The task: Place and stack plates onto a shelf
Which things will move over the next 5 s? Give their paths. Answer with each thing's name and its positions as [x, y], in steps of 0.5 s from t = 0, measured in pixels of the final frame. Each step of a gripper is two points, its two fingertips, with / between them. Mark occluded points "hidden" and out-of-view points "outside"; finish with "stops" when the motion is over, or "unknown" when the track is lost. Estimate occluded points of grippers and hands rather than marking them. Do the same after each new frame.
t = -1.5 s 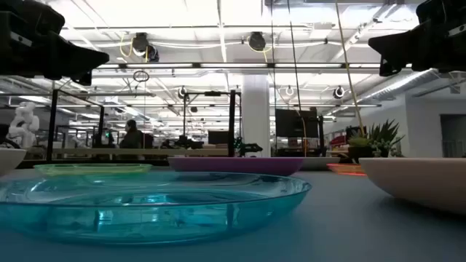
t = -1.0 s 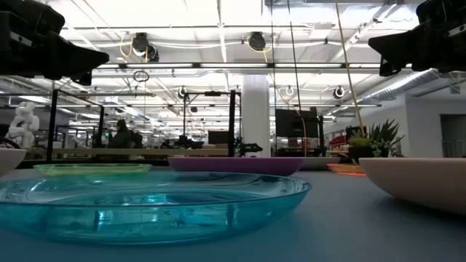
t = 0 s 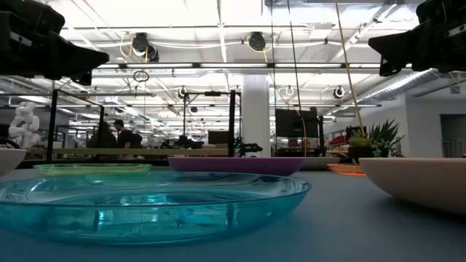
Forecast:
robot's left gripper: [107, 58]/[107, 58] [107, 58]/[107, 58] [107, 58]/[107, 58] [107, 58]/[107, 58] [107, 58]/[107, 58] [107, 58]/[107, 58] [107, 58]/[107, 58] [108, 44]/[107, 44] [114, 22]/[114, 22] outside outside
robot's right gripper: [368, 45]/[368, 45] [367, 45]/[367, 45] [366, 46]/[366, 46] [363, 41]/[363, 41] outside outside outside outside outside [302, 24]/[302, 24] [311, 62]/[311, 62]

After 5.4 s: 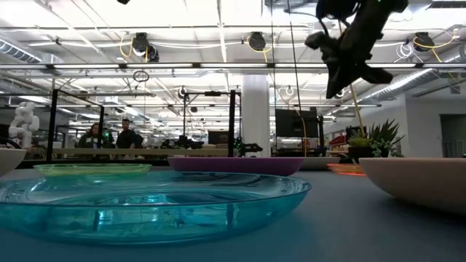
grey plate: [309, 164] [309, 164] [309, 164] [309, 164] [309, 164] [309, 154] [309, 130] [310, 107] [312, 73] [304, 33] [277, 11]
robot's right gripper: [328, 99]/[328, 99] [333, 111]/[333, 111] [328, 135]/[331, 136] [325, 141]/[338, 145] [332, 158]/[345, 162] [335, 166]/[343, 169] [335, 166]/[335, 166] [336, 137]/[336, 137] [352, 85]/[352, 85] [339, 48]/[339, 48] [312, 29]/[312, 29]

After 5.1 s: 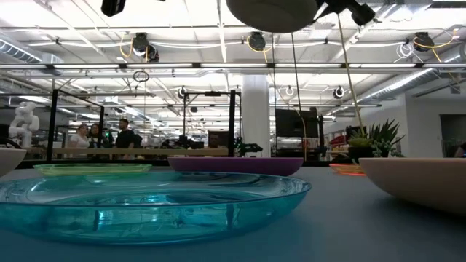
grey plate: [272, 7] [245, 12] [245, 14] [244, 16] [243, 19] [241, 17] [239, 15] [237, 12] [230, 25] [204, 55] [166, 76]
robot's left gripper: [166, 2]/outside outside [189, 5]/outside [193, 22]/[204, 11] [203, 24]/[208, 20] [206, 22]/[207, 21] [202, 25]/[203, 24] [200, 27]/[201, 25] [195, 38]/[196, 37] [171, 60]/[172, 59] [135, 72]/[136, 71]
robot's right gripper: [306, 27]/[306, 27] [283, 33]/[283, 33] [278, 35]/[278, 35] [280, 37]/[280, 37] [279, 40]/[279, 40] [266, 28]/[277, 39] [267, 31]/[286, 48] [259, 26]/[280, 49] [256, 16]/[275, 43] [261, 6]/[277, 35] outside/[279, 29]

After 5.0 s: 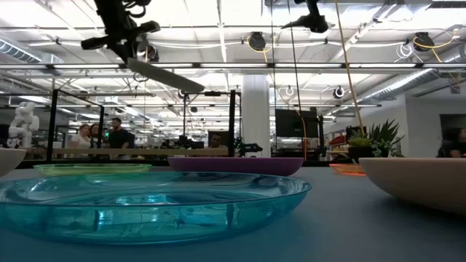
grey plate: [166, 76] [157, 84] [143, 106] [135, 127] [130, 133] [128, 139] stops
robot's left gripper: [135, 72]/[136, 71] [119, 85]/[120, 84] [104, 108]/[105, 107] [98, 125]/[100, 124] [91, 131]/[93, 130] [85, 132]/[92, 130] [102, 132]/[108, 130] [156, 105]/[161, 102] [162, 120]/[174, 119] [153, 135]/[164, 138] [146, 140]/[153, 143]
robot's right gripper: outside/[279, 29] [270, 6]/[283, 35] [272, 10]/[285, 38] stops

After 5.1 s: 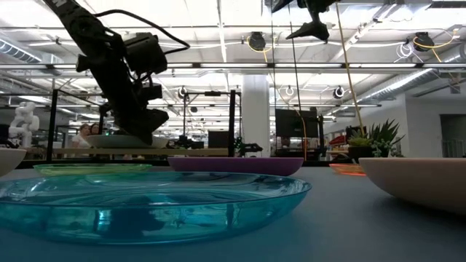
robot's left gripper: [145, 141]/[151, 144] [141, 142]/[147, 145] [134, 144]/[140, 147] [131, 134]/[138, 137] [131, 136]/[138, 138] [141, 94]/[148, 91] [141, 64]/[145, 55] [138, 24]/[138, 10] [137, 25]/[137, 10] [140, 28]/[141, 15] [141, 29]/[142, 17]
robot's right gripper: [272, 13]/[284, 39] [268, 8]/[280, 34] [268, 8]/[280, 35] [268, 8]/[281, 35] [268, 8]/[281, 35] [273, 2]/[291, 32] [301, 12]/[329, 39] [338, 59]/[366, 67] [341, 124]/[361, 125] [356, 158]/[366, 158] [371, 175]/[376, 173]

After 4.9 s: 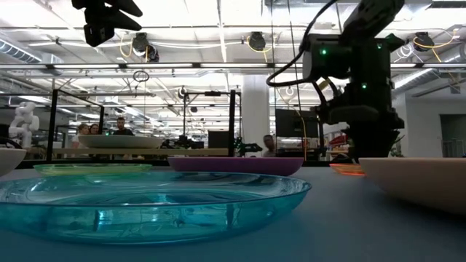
translucent orange plate: [370, 170] [374, 169] [376, 168] [370, 163] [357, 150] [349, 134] [336, 111] [316, 79] [297, 46] [272, 21] [251, 13]
robot's right gripper: [369, 173]/[375, 172] [370, 174]/[372, 174] [370, 174]/[370, 174] [361, 160]/[361, 160] [350, 141]/[350, 141] [341, 108]/[341, 108] [336, 91]/[336, 91] [318, 43]/[318, 43] [306, 12]/[306, 12] outside outside

